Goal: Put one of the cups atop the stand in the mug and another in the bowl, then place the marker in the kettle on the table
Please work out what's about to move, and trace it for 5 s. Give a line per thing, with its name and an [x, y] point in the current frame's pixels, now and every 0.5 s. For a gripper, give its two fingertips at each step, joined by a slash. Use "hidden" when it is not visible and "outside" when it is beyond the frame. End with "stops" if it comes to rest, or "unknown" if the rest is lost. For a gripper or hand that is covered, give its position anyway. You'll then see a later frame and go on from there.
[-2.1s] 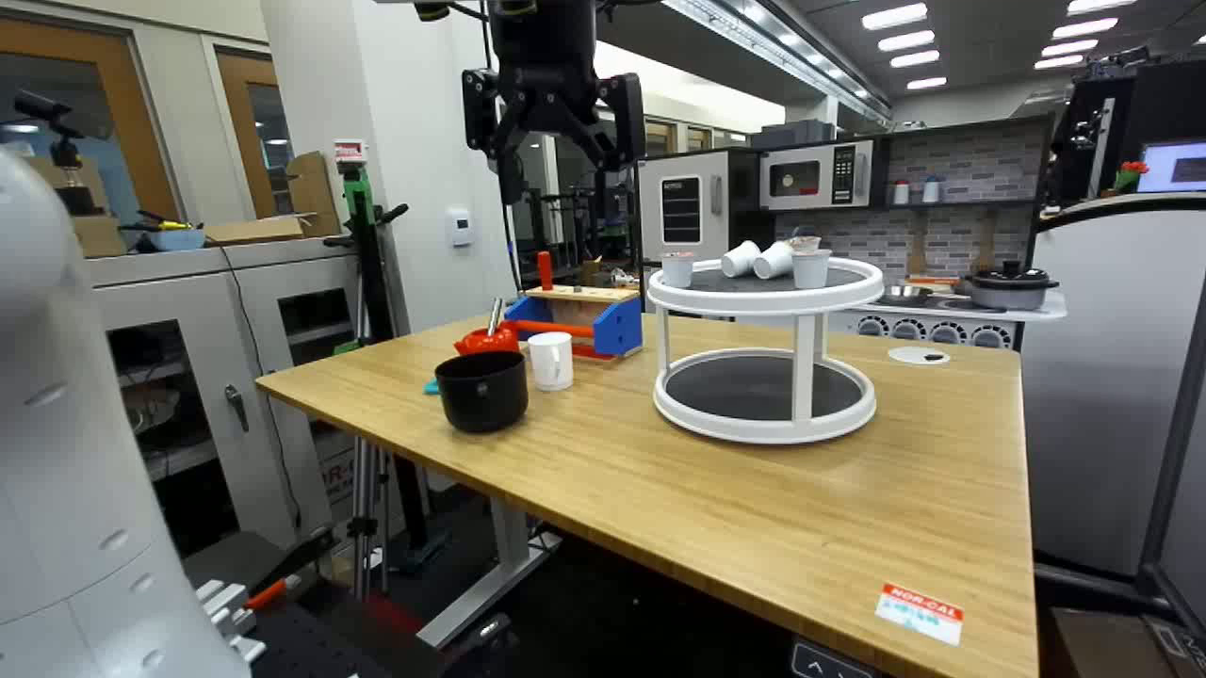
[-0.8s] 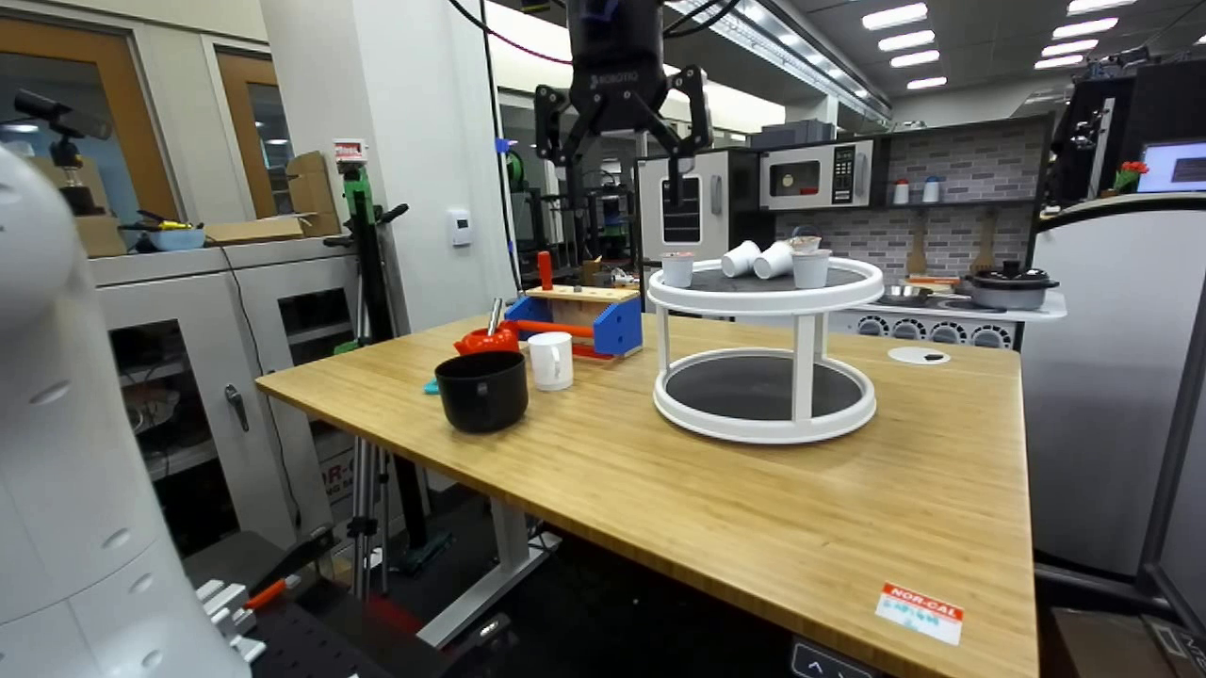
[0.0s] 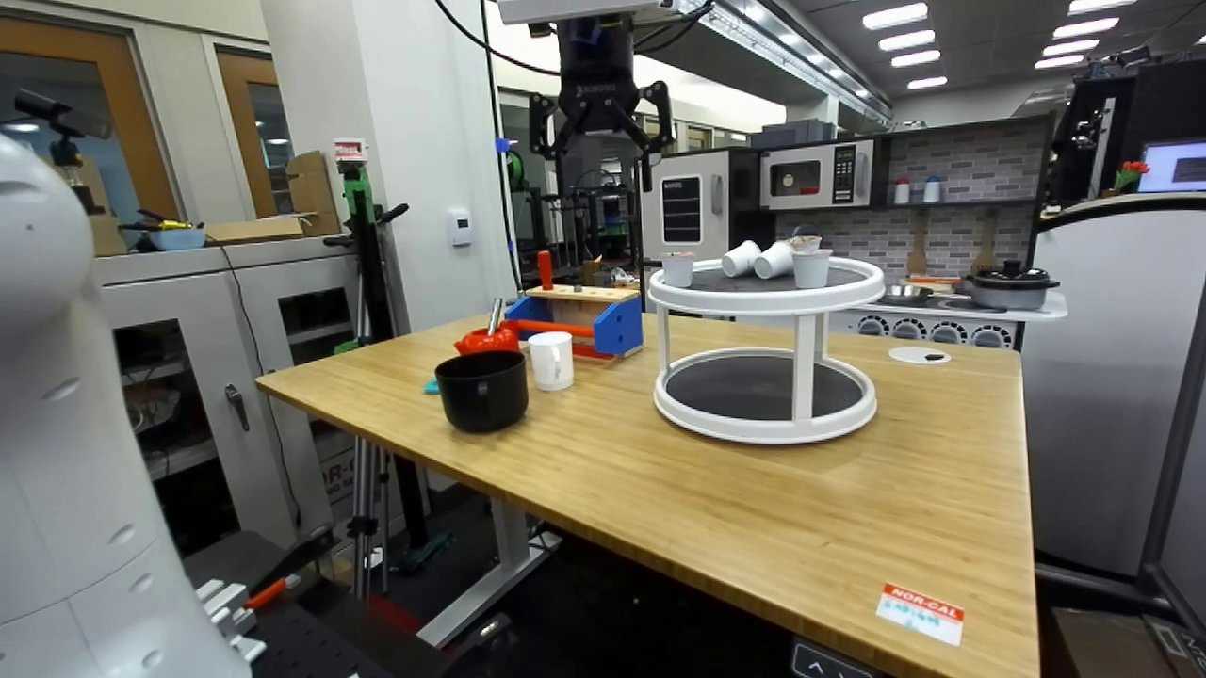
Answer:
gripper: [641, 193]/[565, 197] [641, 193]/[565, 197] [699, 189]/[621, 210] [698, 189]/[627, 213] [677, 200]/[606, 213] [682, 203]/[613, 215] [677, 219]/[610, 229] [689, 223]/[624, 231] [713, 213]/[649, 221] [709, 226]/[645, 233] [690, 240]/[627, 244]

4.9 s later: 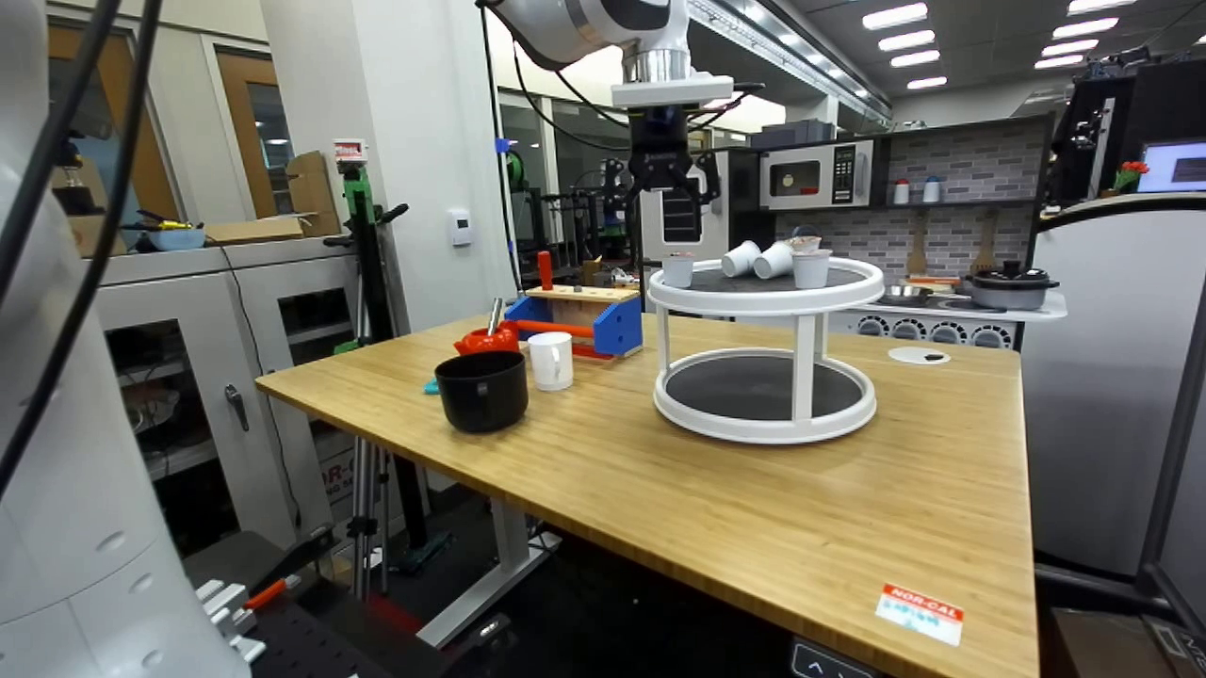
small white cup: [676, 271] [676, 271] [676, 271] [676, 271] [676, 271] [676, 271] [677, 266] [684, 256] [655, 245] [616, 232] [577, 220]
gripper: [691, 236]/[629, 241] [695, 245]/[632, 248] [694, 252]/[631, 255] [698, 248]/[636, 252] [700, 256]/[638, 259] [695, 264]/[643, 266] [687, 265]/[655, 267] [696, 256]/[664, 258] [662, 234]/[629, 236] [608, 221]/[573, 223] [589, 216]/[556, 219]

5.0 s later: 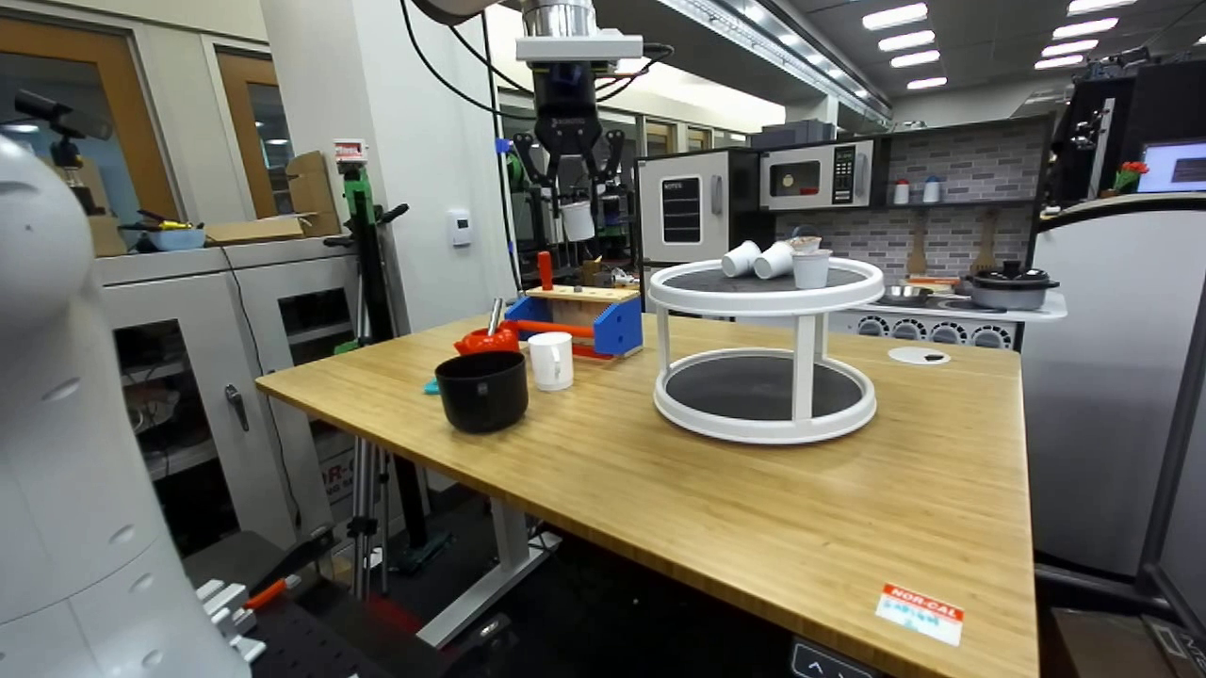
small white cup: [577, 220] [545, 228] [542, 234] [549, 227] [550, 231] [545, 241] [541, 262] [533, 278] [528, 287] [528, 296] [531, 299]
gripper: [589, 216]/[556, 219] [551, 228]/[521, 230] [553, 225]/[524, 228] [560, 223]/[531, 226] [560, 223]/[531, 226] [556, 237]/[528, 240] [549, 259]/[522, 260] [543, 275]/[516, 276] [534, 286]/[507, 286] [535, 292]/[509, 292] [537, 296]/[511, 295]

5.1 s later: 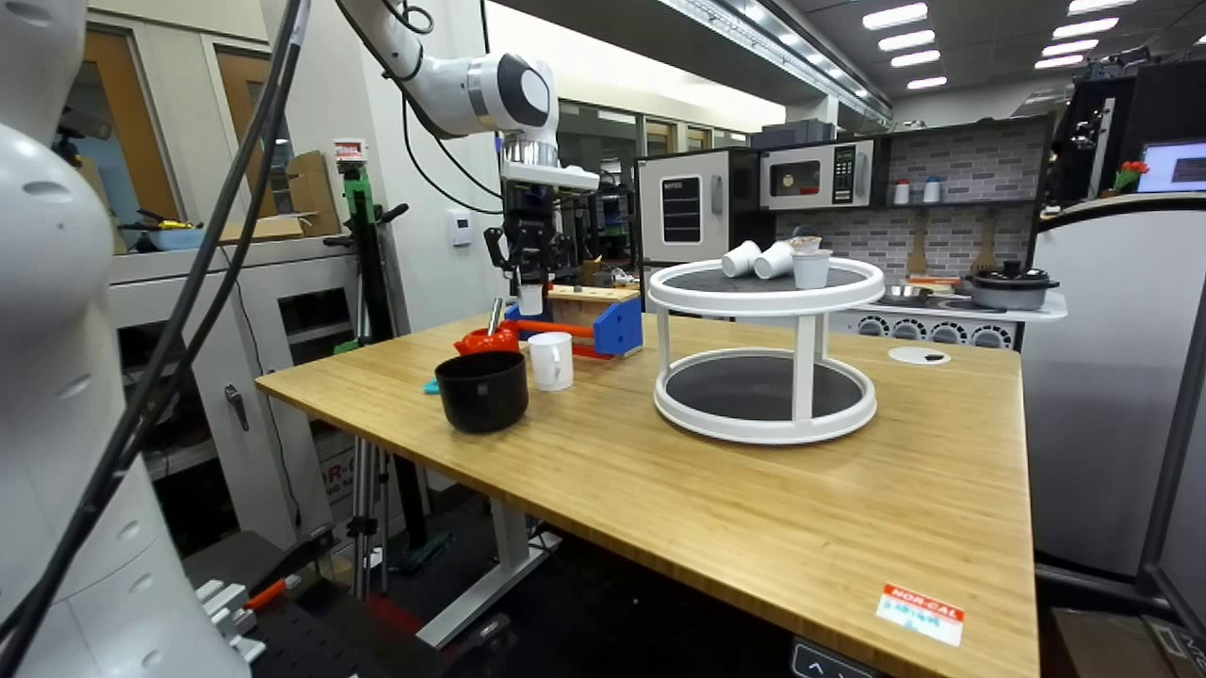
small white cup: [531, 299] [539, 307] [540, 315] [539, 319] [542, 321] [545, 323] [546, 327] [545, 333] hidden hidden hidden
gripper: [539, 297]/[512, 296] [547, 305]/[522, 304] [548, 312]/[523, 311] [546, 317]/[521, 315] [548, 326]/[522, 324] [553, 322]/[528, 320] [554, 323]/[529, 321] [561, 321]/[521, 317] [565, 318]/[516, 314] [559, 309]/[516, 305] [547, 280]/[528, 279]

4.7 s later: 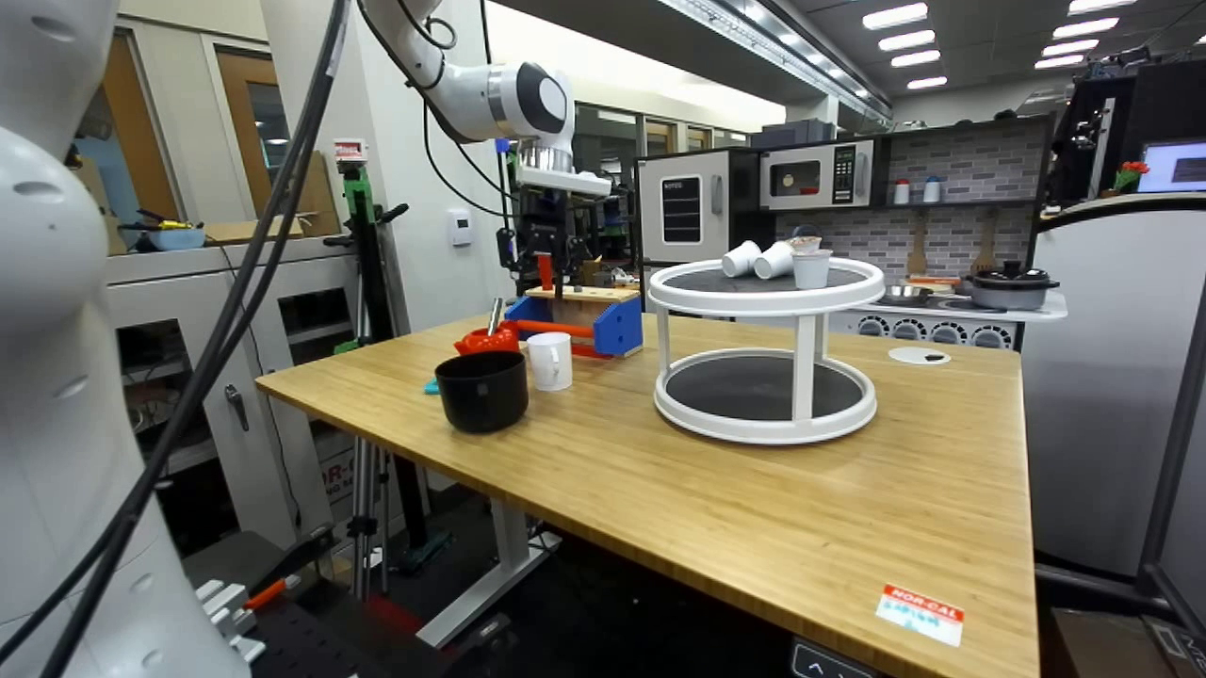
gripper: [554, 299]/[517, 297] [547, 279]/[538, 279] [572, 277]/[554, 277] [512, 277]/[465, 276] [515, 263]/[461, 265] [562, 259]/[506, 259] [564, 256]/[508, 255] [575, 260]/[519, 259] [628, 256]/[574, 257] stops

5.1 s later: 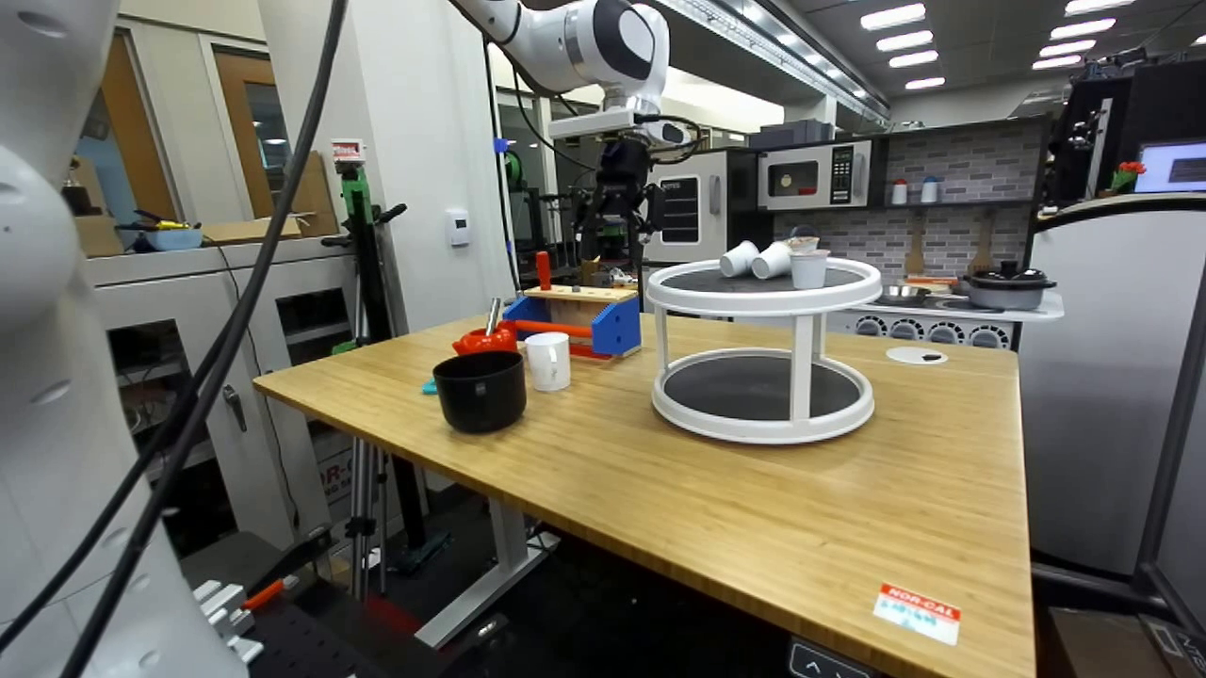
gripper: [632, 263]/[584, 261] [682, 253]/[641, 256] [699, 258]/[668, 264] [695, 259]/[669, 260] [697, 259]/[671, 261] [729, 247]/[709, 254] [751, 261]/[741, 269] [768, 259]/[766, 269] [763, 260]/[766, 271] stops

